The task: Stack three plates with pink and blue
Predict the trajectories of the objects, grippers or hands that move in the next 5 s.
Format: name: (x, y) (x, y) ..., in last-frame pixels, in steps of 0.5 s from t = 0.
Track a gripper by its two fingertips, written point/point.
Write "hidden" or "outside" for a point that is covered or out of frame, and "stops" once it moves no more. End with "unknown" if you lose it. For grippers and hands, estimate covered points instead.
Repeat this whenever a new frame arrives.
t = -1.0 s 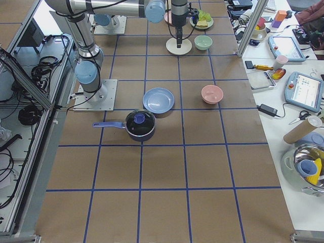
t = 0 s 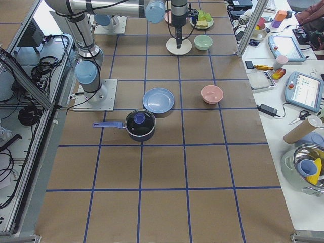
blue plate: (158, 100) (158, 100) (158, 100) (158, 100) (158, 100) (158, 100) (158, 100) (160, 99) (162, 96) (165, 93) (170, 83)
pink plate: (176, 17) (176, 17) (176, 17) (176, 17) (176, 17) (177, 18) (179, 19) (180, 26) (179, 34) (179, 41) (179, 45)
left gripper: (179, 48)/(179, 46) (179, 51)/(179, 49) (180, 56)/(180, 54) (174, 78)/(175, 75) (169, 99)/(170, 96) (166, 110)/(167, 106) (163, 117)/(165, 113) (164, 114)/(165, 111) (166, 110)/(167, 108) (168, 106)/(169, 104) (171, 94)/(172, 92)
right gripper: outside outside (178, 25)/(179, 23) (178, 25)/(178, 23) (178, 25)/(178, 23) (178, 24)/(179, 23) (179, 25)/(180, 23) (179, 30)/(180, 29) (180, 34)/(180, 33) (180, 39)/(181, 37) outside

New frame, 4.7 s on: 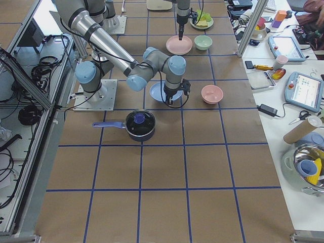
blue plate: (166, 92) (173, 75) (181, 58) (183, 47) (180, 43) stops
left gripper: (169, 104)/(170, 102) (174, 85)/(174, 83) (178, 66)/(178, 65) (178, 54)/(179, 53) (175, 50)/(176, 49) (178, 51)/(179, 49) (181, 52)/(181, 50) (182, 49)/(182, 47) (184, 46)/(184, 43) (183, 44)/(183, 41) (181, 43)/(181, 41)

